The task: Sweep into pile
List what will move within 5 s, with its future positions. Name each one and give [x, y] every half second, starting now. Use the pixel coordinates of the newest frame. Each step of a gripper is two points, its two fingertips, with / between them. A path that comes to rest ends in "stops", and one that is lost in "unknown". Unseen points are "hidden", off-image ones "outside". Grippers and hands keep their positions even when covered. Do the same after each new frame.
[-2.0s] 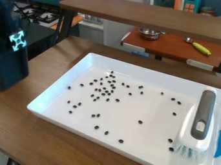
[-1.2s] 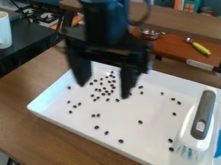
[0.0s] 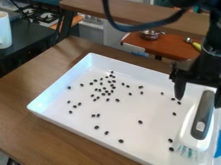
white scrub brush with grey handle: [197, 125] [197, 125] [199, 124] [201, 122] [196, 120] [187, 117] [167, 110] [145, 102] [123, 96] [104, 93] [98, 89]
black beans: [114, 99] [114, 99] [114, 99] [114, 99] [114, 99] [114, 99] [112, 99] [110, 98] [106, 97] [101, 96] [97, 96]
black robot gripper: [179, 100]/[217, 108] [181, 109]/[217, 118] [185, 111]/[217, 119] [191, 112]/[217, 118] [188, 110]/[212, 114] [179, 107]/[202, 110] [159, 99]/[179, 104] [137, 91]/[154, 97] [115, 86]/[131, 91] [96, 83]/[111, 88] [91, 77]/[106, 83]

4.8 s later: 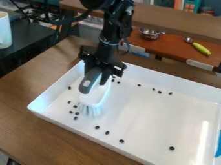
white scrub brush with grey handle: [94, 90] [113, 91] [161, 111] [196, 128] [175, 131] [155, 132] [132, 122] [109, 112] [86, 103] [93, 98] [119, 93]
black robot gripper: [87, 79]/[102, 85] [104, 78]/[120, 84] [151, 97]/[173, 103] [185, 113]/[211, 119] [165, 118]/[189, 124] [144, 119]/[165, 127] [122, 109]/[140, 116] [100, 99]/[116, 106] [77, 90]/[93, 97] [83, 84]/[99, 90] [109, 79]/[126, 83]

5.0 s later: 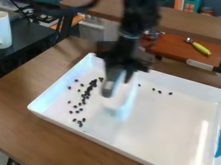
white scrub brush with grey handle: [119, 93] [161, 103] [171, 104] [170, 100] [154, 93] [129, 86] [119, 84] [110, 82] [101, 84] [91, 91] [78, 97]
black beans: [93, 94] [93, 94] [93, 94] [92, 94] [91, 94] [89, 93] [87, 93] [85, 93] [82, 95] [76, 99] [65, 105]
black robot gripper: [109, 79]/[126, 83] [153, 88]/[173, 93] [163, 91]/[184, 95] [161, 88]/[181, 91] [146, 82]/[164, 86] [121, 75]/[137, 78] [110, 74]/[127, 74] [100, 72]/[117, 70] [90, 75]/[107, 71] [79, 81]/[97, 78] [65, 86]/[83, 84]

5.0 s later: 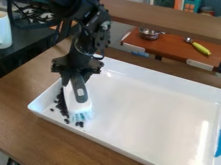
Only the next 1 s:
white scrub brush with grey handle: [78, 97] [81, 99] [108, 95]
black robot gripper: [65, 86]/[83, 84] [67, 88]/[86, 85] [92, 84]/[112, 81]

